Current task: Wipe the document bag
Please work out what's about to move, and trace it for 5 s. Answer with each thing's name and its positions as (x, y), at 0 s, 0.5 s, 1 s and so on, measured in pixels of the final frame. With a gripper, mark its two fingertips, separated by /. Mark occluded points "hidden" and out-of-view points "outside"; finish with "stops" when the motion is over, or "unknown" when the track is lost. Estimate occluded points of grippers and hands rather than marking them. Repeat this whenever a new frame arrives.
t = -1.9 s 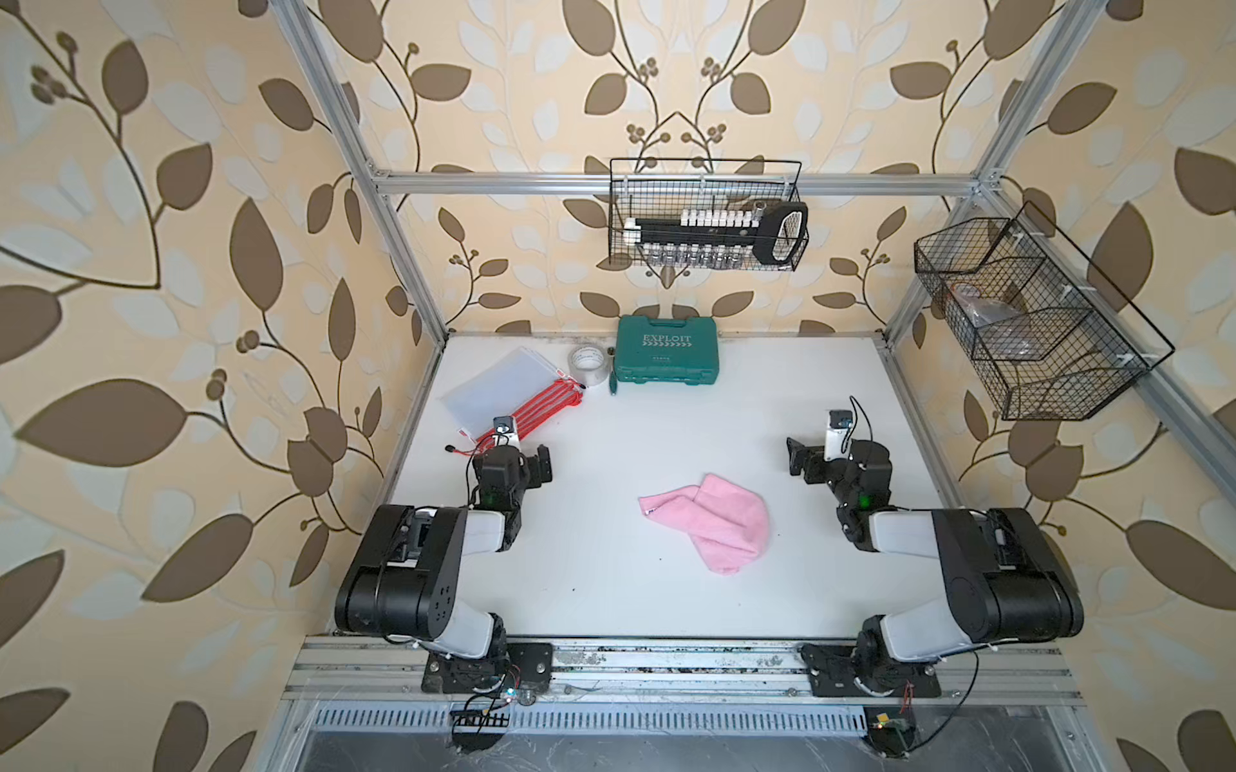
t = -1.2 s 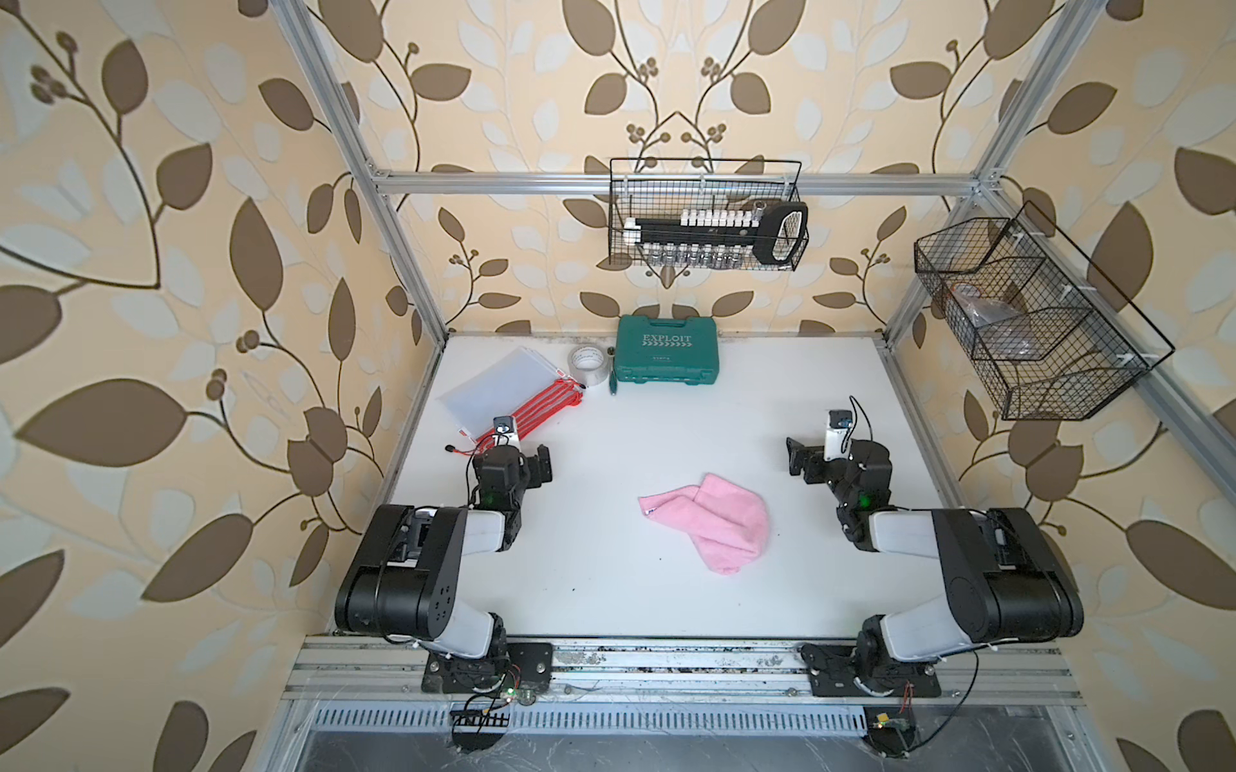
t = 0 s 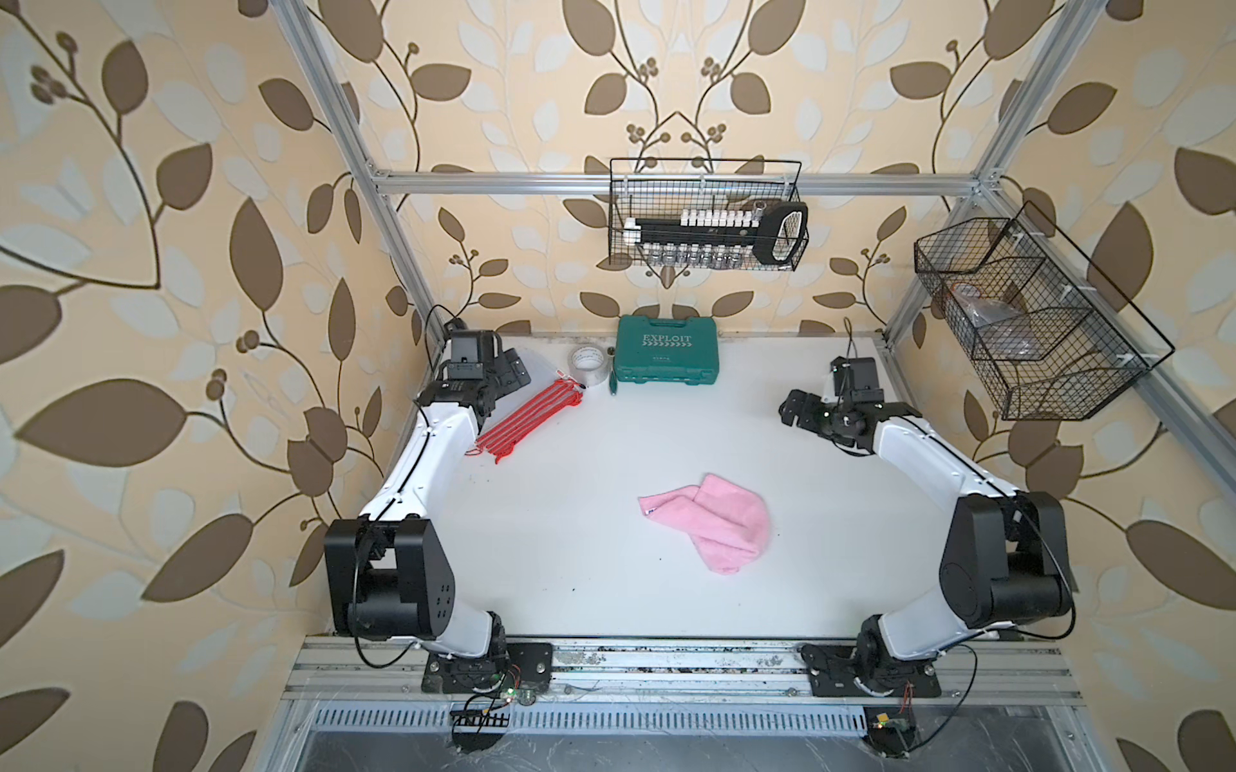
clear document bag with red zipper: (504, 398) (504, 398) (504, 398) (504, 398) (504, 398) (504, 398) (504, 398) (502, 393) (526, 403) (596, 447) (615, 479)
robot's left gripper: (471, 386)/(513, 365) (461, 440)/(471, 418) (464, 440)/(469, 425) (463, 438)/(467, 428) (460, 437)/(465, 423) (460, 435)/(464, 426) (464, 432)/(464, 431) (462, 427)/(462, 427) (471, 411)/(471, 411) (542, 475)/(542, 475) (559, 519)/(559, 519)
robot's right gripper: (783, 409)/(826, 424) (750, 416)/(793, 424) (743, 419)/(785, 427) (739, 416)/(780, 424) (735, 418)/(775, 427) (731, 419)/(770, 427) (726, 422)/(766, 430) (718, 418)/(757, 424) (714, 427)/(754, 432) (693, 498)/(735, 486) (719, 539)/(745, 529)

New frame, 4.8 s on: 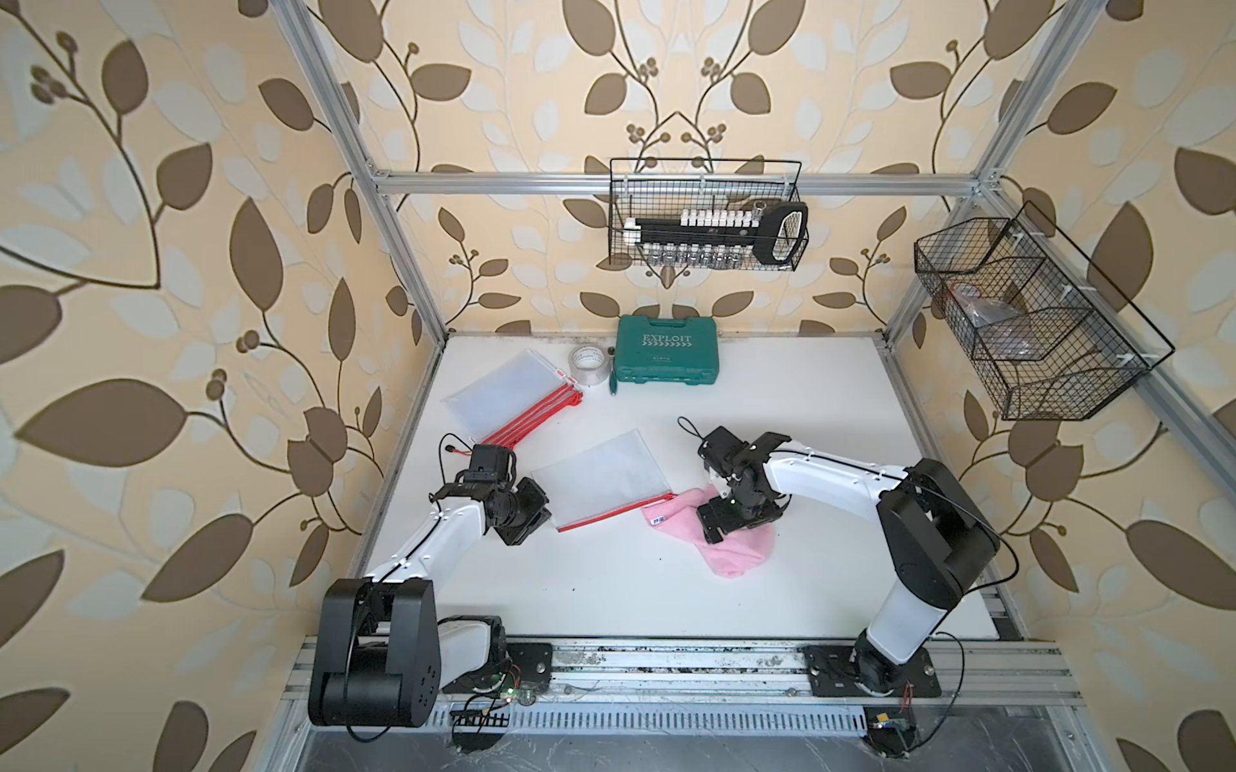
pink cloth: (718, 527) (717, 486) (680, 468) (668, 468) (677, 456) (682, 450) (698, 450) (658, 463) (618, 477) (692, 466) (720, 470)
clear document bag with red zipper: (601, 481) (631, 477) (651, 474) (655, 471) (654, 470) (649, 472) (645, 473) (642, 474) (639, 475) (571, 437) (525, 427)
robot's left gripper: (549, 513)/(549, 513) (574, 522)/(574, 522) (600, 497)/(600, 497) (601, 496)/(601, 496) (597, 494)/(597, 494) (595, 496)/(595, 496) (590, 496)/(590, 496) (584, 494)/(584, 494) (581, 494)/(581, 494) (543, 470)/(543, 470) (449, 358)/(449, 358)
robot's right gripper: (709, 538)/(752, 522) (746, 527)/(748, 526) (672, 468)/(673, 467) (657, 497)/(659, 496) (680, 451)/(682, 450) (678, 457)/(680, 456) (628, 468)/(629, 467) (717, 460)/(719, 459) (625, 478)/(627, 477) (728, 462)/(730, 461) (718, 478)/(720, 477)

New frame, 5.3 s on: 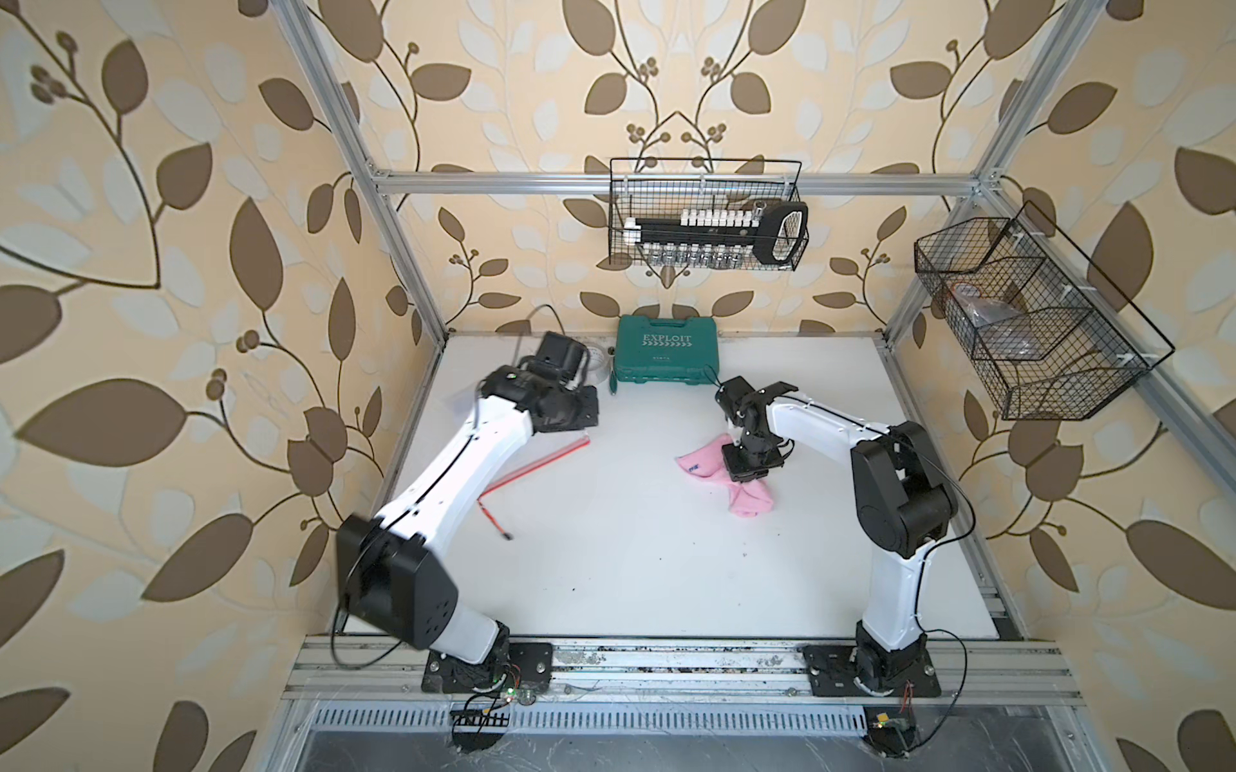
pink cloth: (730, 473) (742, 471) (742, 444) (656, 447) (641, 445) (629, 439) (715, 442) (645, 479) (686, 452) stops
clear document bag with red zipper: (521, 440) (618, 473) (622, 469) (622, 469) (640, 464) (655, 459) (659, 461) (657, 457) stops
robot's left gripper: (583, 413)/(583, 413) (676, 466)/(676, 466) (669, 462)/(688, 450) (586, 447)/(590, 444) (600, 468)/(603, 467) stops
robot's right gripper: (744, 480)/(745, 479) (754, 478)/(756, 477) (753, 450)/(755, 450) (654, 439)/(656, 438) (683, 454)/(684, 454) (636, 440)/(638, 440) (726, 448)/(728, 448) (648, 486)/(649, 486) (688, 455)/(689, 454) stops

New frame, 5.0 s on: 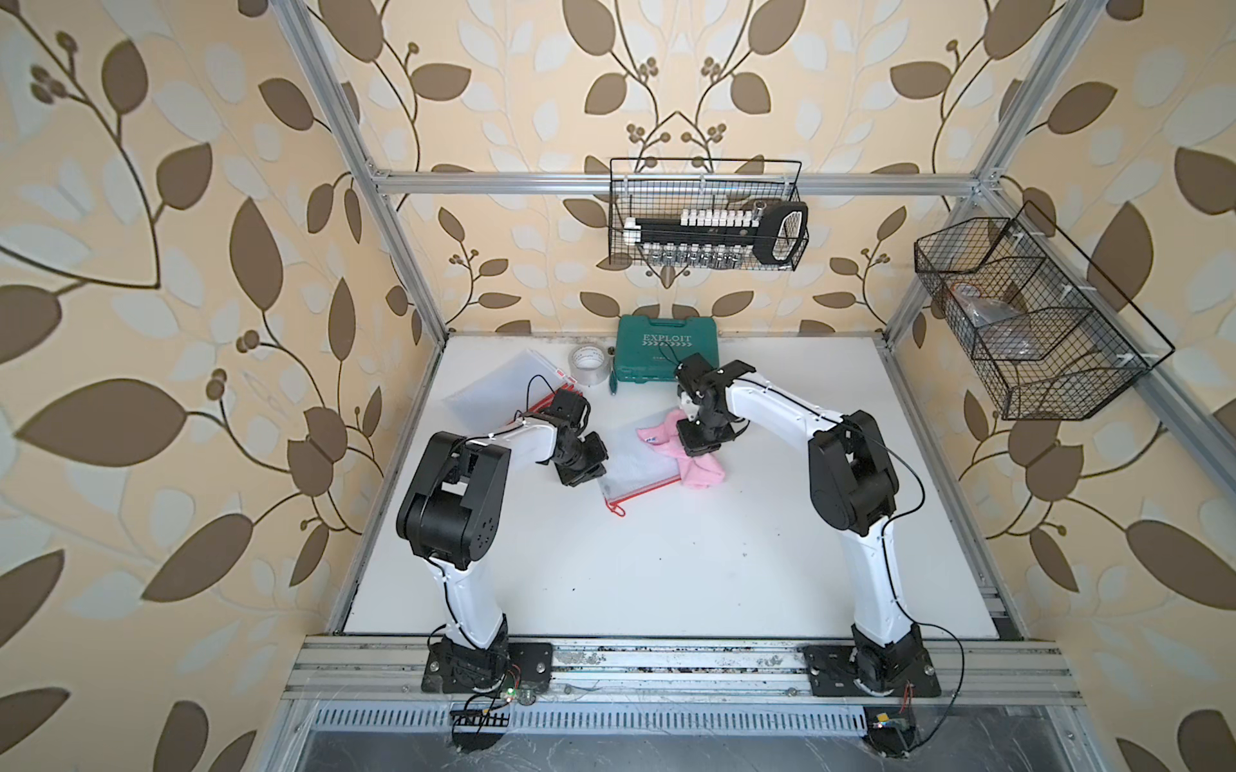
pink cloth: (684, 448) (685, 449) (686, 451) (693, 464) (715, 501) (717, 514) (724, 510) (743, 491) (747, 486) (735, 485) (730, 496)
clear document bag with red zipper: (647, 457) (644, 459) (643, 458) (634, 451) (613, 419) (684, 417) (746, 423) (780, 449) stops
robot's left gripper: (602, 472)/(604, 471) (588, 479)/(606, 465) (605, 476)/(613, 466) (596, 477)/(596, 477) (583, 422)/(583, 422) (666, 419)/(666, 419) (715, 407)/(715, 407) (740, 450)/(740, 450) (737, 455)/(738, 454) (700, 433)/(722, 419) (663, 421)/(682, 402)
robot's right gripper: (695, 452)/(697, 452) (697, 457)/(698, 457) (696, 457)/(698, 457) (706, 470)/(708, 470) (724, 514)/(727, 513) (712, 508)/(754, 497) (727, 504)/(771, 497) (752, 456)/(800, 457) (745, 457)/(790, 464) (732, 462)/(776, 466) (719, 478)/(760, 480)

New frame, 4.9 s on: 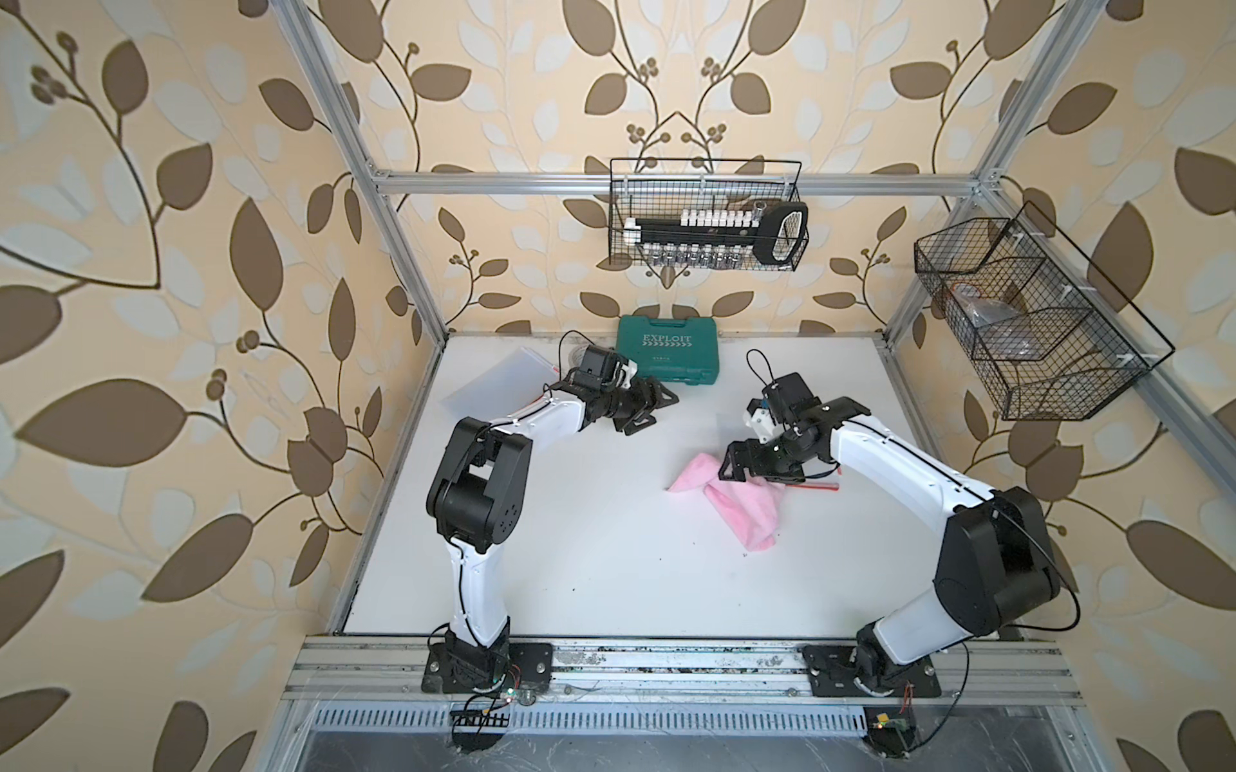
pink cloth: (732, 496) (724, 494) (718, 496) (698, 496) (684, 499) (670, 501) stops
clear document bag with red zipper: (784, 454) (782, 454) (782, 454) (785, 451) (798, 438) (812, 424) stops
robot's left gripper: (660, 418)/(680, 400) (673, 465)/(693, 440) (695, 472)/(696, 470) (643, 488)/(643, 488) (614, 517)/(630, 509) (578, 481)/(600, 464) (554, 472)/(573, 453) (507, 462)/(523, 437) (475, 444)/(488, 420) (477, 445)/(488, 426) (488, 430)/(488, 430)
robot's right gripper: (723, 476)/(764, 478) (709, 471)/(749, 471) (704, 463)/(744, 463) (738, 444)/(778, 450) (776, 455)/(778, 455) (804, 431)/(806, 431) (817, 424)/(819, 424) (767, 394)/(809, 388) (657, 418)/(695, 405) stops

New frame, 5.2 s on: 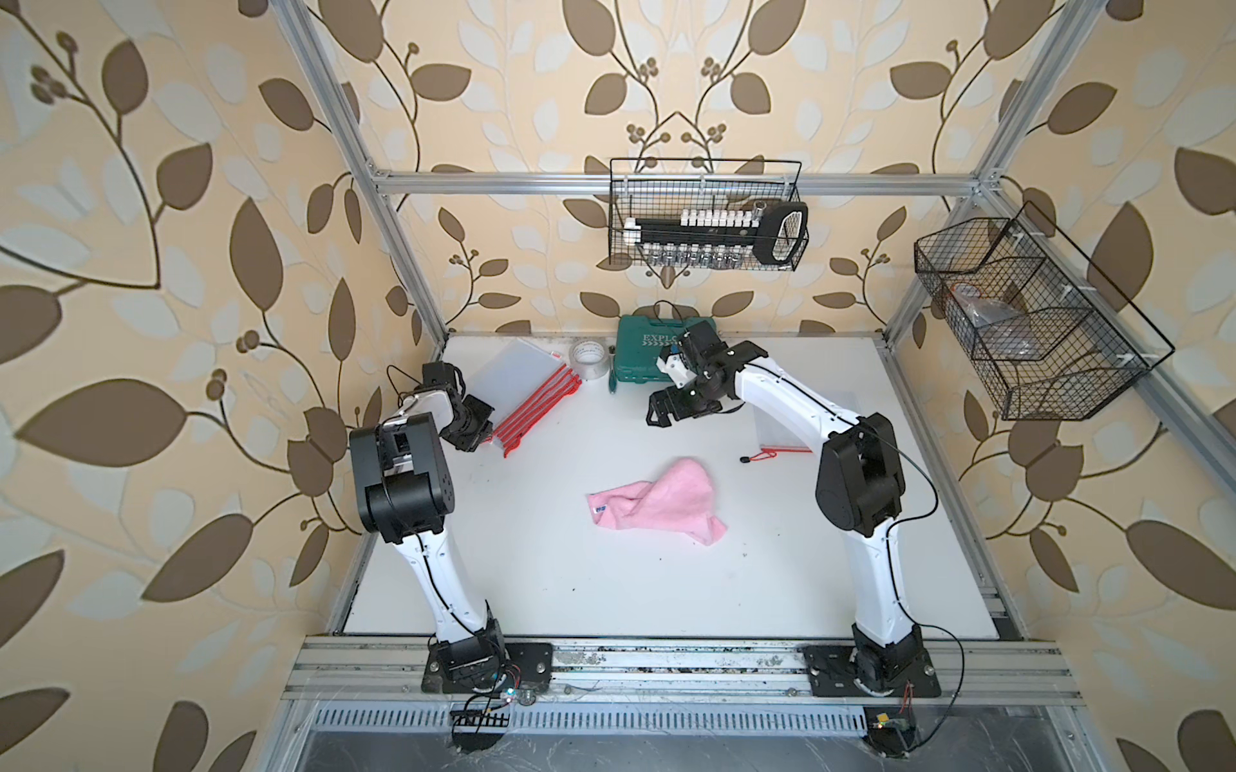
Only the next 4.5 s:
robot's left gripper: (491, 428)/(491, 428) (489, 417)/(489, 417) (501, 449)/(501, 449) (497, 461)/(508, 443) (503, 449)/(512, 431) (529, 435)/(536, 416) (522, 457)/(529, 439) (510, 460)/(519, 440) (495, 454)/(504, 434) (501, 447)/(508, 426)

